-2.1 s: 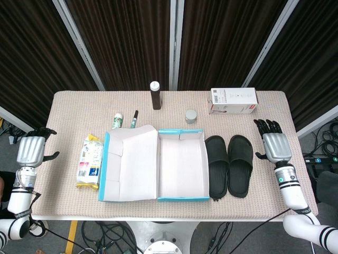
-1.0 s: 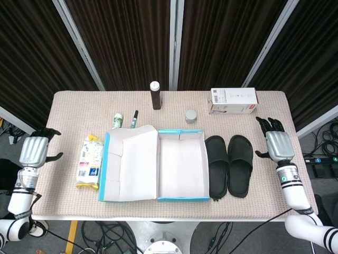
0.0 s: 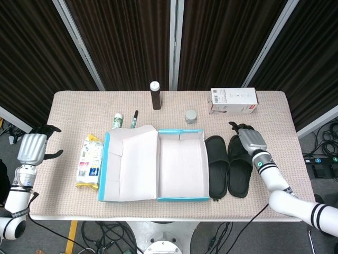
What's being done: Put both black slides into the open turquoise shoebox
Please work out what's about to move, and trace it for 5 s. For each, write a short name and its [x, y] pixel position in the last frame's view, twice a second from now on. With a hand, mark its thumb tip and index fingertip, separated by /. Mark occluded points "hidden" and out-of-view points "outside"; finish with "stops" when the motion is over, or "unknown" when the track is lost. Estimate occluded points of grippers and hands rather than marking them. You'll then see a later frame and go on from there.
black slide sandal: [217, 167] [217, 167] [217, 167] [217, 167] [218, 167] [221, 158] [225, 146] [214, 140] [194, 150] [179, 158] [175, 162]
right robot hand: [236, 156]/[229, 123] [228, 159]/[220, 131] [225, 161]/[216, 136] [224, 161]/[216, 137] [225, 158]/[218, 138] [229, 151]/[221, 130] [234, 141]/[224, 116] [226, 137]/[214, 108] [207, 145]/[195, 119] [192, 153]/[180, 128] [187, 158]/[175, 134]

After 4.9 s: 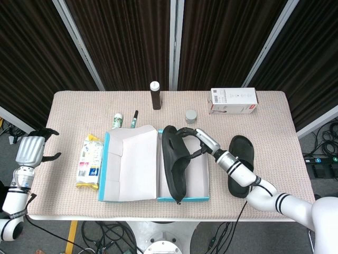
black slide sandal: [175, 162] [172, 162] [171, 163] [170, 162] [168, 161] [168, 164] stops
right robot hand: [187, 158]/[176, 133] [183, 158]/[172, 134] [183, 159]/[172, 136] [181, 159]/[171, 136] [179, 158]/[169, 136] [180, 160]/[168, 139] [181, 160]/[168, 139] [180, 161]/[168, 137] [177, 164]/[166, 133] [180, 158]/[170, 123] [201, 147]/[193, 112]

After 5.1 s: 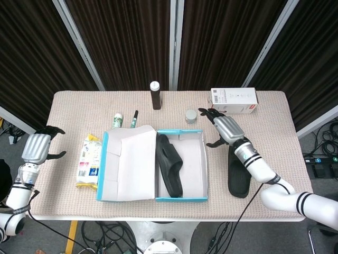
black slide sandal: [241, 166] [241, 166] [241, 166] [241, 166] [241, 166] [241, 166] [242, 170] [243, 168] [234, 150] [211, 145] [193, 151]
left robot hand: [66, 152]/[66, 133] [67, 153]/[66, 134] [68, 153]/[67, 135] [69, 153]/[69, 135] [69, 153]/[69, 135] [70, 154]/[70, 136] [70, 155]/[70, 136] [71, 155]/[71, 137] [70, 154]/[71, 135] [69, 152]/[69, 134] [68, 152]/[68, 134]
right robot hand: [206, 144]/[199, 110] [233, 152]/[227, 120] [250, 165]/[242, 135] [249, 164]/[240, 138] [246, 161]/[237, 138] [245, 162]/[234, 138] [245, 163]/[235, 141] [247, 160]/[237, 139] [243, 143]/[234, 122] [221, 140]/[210, 116] [201, 147]/[190, 122]

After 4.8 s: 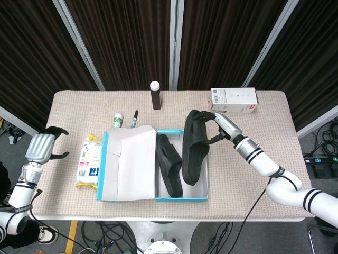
black slide sandal: [195, 147] [191, 158] [185, 160] [186, 161] [186, 163] [190, 164] [189, 164] [188, 164] [188, 165] [189, 165] [191, 165]
right robot hand: [204, 143]/[193, 117] [196, 152]/[185, 129] [192, 154]/[178, 132] [193, 155]/[179, 134] [195, 157]/[179, 136] [197, 161]/[179, 138] [194, 162]/[177, 134] [190, 165]/[171, 135] [187, 169]/[168, 139] [188, 172]/[173, 143] [189, 172]/[175, 143]

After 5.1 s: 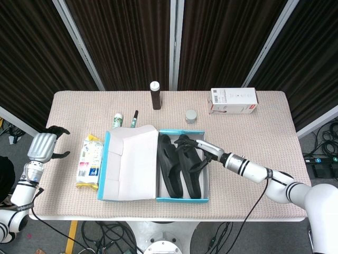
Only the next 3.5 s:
right robot hand: [189, 171]/[174, 142] [190, 177]/[172, 148] [185, 174]/[166, 148] [174, 175]/[160, 147] [176, 173]/[161, 146] [201, 159]/[186, 128] [251, 150]/[244, 120] [266, 160]/[265, 128]

